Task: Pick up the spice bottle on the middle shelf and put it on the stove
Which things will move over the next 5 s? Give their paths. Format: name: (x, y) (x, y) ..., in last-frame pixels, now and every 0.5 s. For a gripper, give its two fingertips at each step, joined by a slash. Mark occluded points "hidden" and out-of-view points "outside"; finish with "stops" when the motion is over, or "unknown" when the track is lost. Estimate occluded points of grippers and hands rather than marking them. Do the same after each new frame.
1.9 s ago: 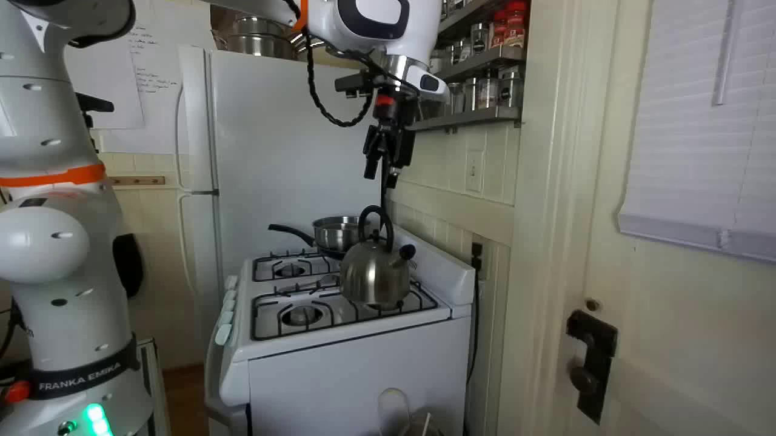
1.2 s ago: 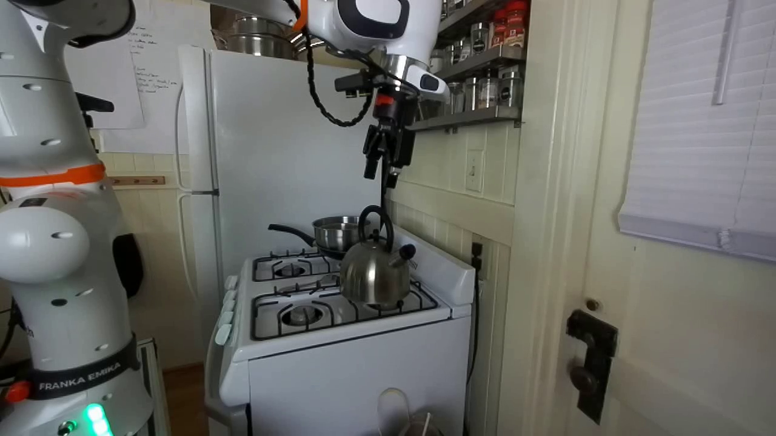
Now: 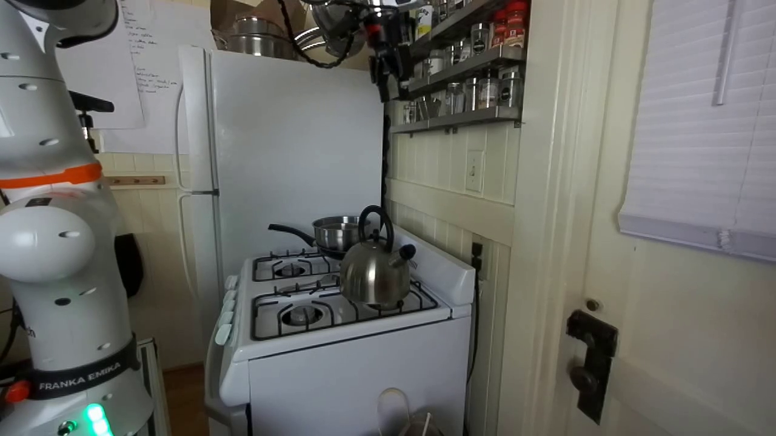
gripper: (405, 100)/(387, 102) (425, 64)/(406, 70) (433, 48)/(414, 58) (439, 44)/(420, 56) (454, 33)/(433, 46) (467, 37)/(446, 49) (472, 40)/(452, 51) (473, 44)/(453, 53) (474, 48)/(458, 55) stops

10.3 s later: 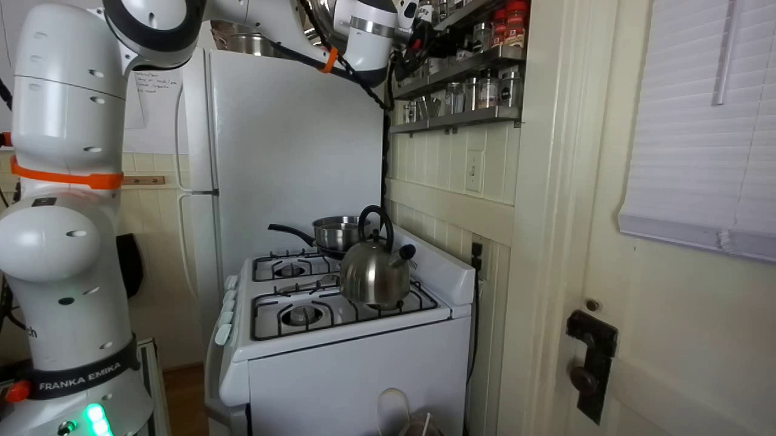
gripper: (473, 48)/(465, 53) (472, 48)/(463, 54) (464, 55)/(448, 66) (458, 45)/(442, 57) (459, 36)/(443, 50) (464, 35)/(447, 47) (471, 38)/(456, 48) (471, 43)/(457, 52) (469, 44)/(456, 52) (468, 46)/(456, 55) (469, 54)/(458, 61)

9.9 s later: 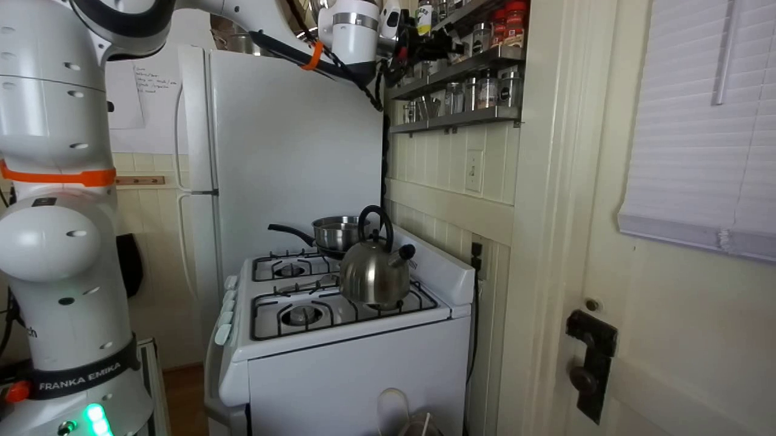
small spice bottle with white label: (456, 48) (447, 52) (437, 54) (410, 69) (377, 86) (353, 90) (347, 90) (322, 130) (313, 160) (312, 165) (307, 190)
gripper: (463, 49)/(456, 55) (456, 45)/(450, 51) (445, 55)/(439, 61) (416, 69)/(409, 74) (386, 89)/(376, 90) (360, 95)/(349, 91) (356, 95)/(345, 90) (330, 136)/(319, 132) (322, 167)/(311, 162) stops

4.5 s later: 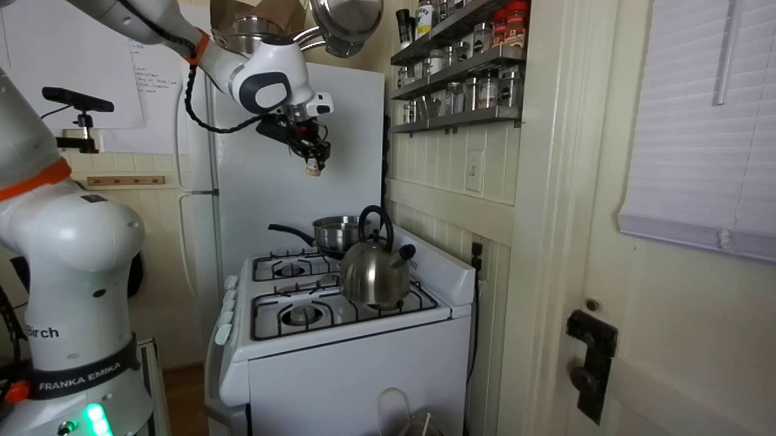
small spice bottle with white label: (313, 163) (307, 188) (302, 212) (297, 235) (298, 243) (299, 254) (300, 263) (302, 270) stops
gripper: (322, 169)/(311, 164) (322, 169)/(311, 164) (316, 195)/(306, 191) (305, 239)/(296, 234) (306, 241)/(297, 236) (306, 257)/(297, 253) (311, 266)/(301, 262) (310, 271)/(300, 267) stops

